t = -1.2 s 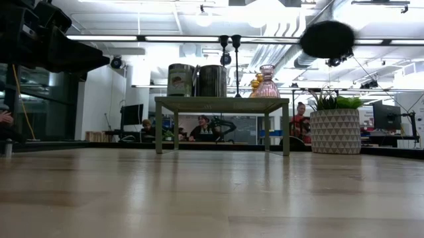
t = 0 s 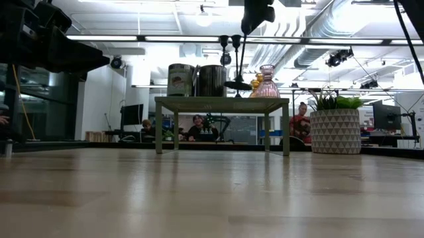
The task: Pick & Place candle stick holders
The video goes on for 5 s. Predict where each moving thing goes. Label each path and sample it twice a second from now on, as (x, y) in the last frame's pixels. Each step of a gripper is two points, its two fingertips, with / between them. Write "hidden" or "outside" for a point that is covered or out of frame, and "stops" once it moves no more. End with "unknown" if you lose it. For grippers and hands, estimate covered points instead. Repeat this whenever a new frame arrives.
robot's right gripper: (244, 29)/(247, 33) (247, 40)/(250, 43) (247, 40)/(249, 43) (247, 40)/(249, 44) (247, 40)/(249, 44) (248, 40)/(249, 44) (248, 40)/(249, 44) (245, 39)/(247, 44) (244, 44)/(247, 49) (256, 28)/(259, 35) (278, 35)/(278, 36)

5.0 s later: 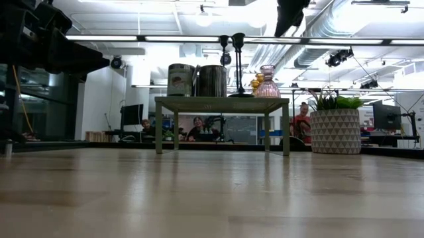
robot's right gripper: (278, 35)/(278, 36) (252, 75)/(252, 75) (242, 92)/(242, 92) (244, 93)/(244, 93) (242, 77)/(242, 77) (270, 67)/(270, 67) (318, 51)/(318, 51) (341, 52)/(341, 53) (342, 60)/(342, 60) (340, 54)/(340, 54) (340, 56)/(340, 56)

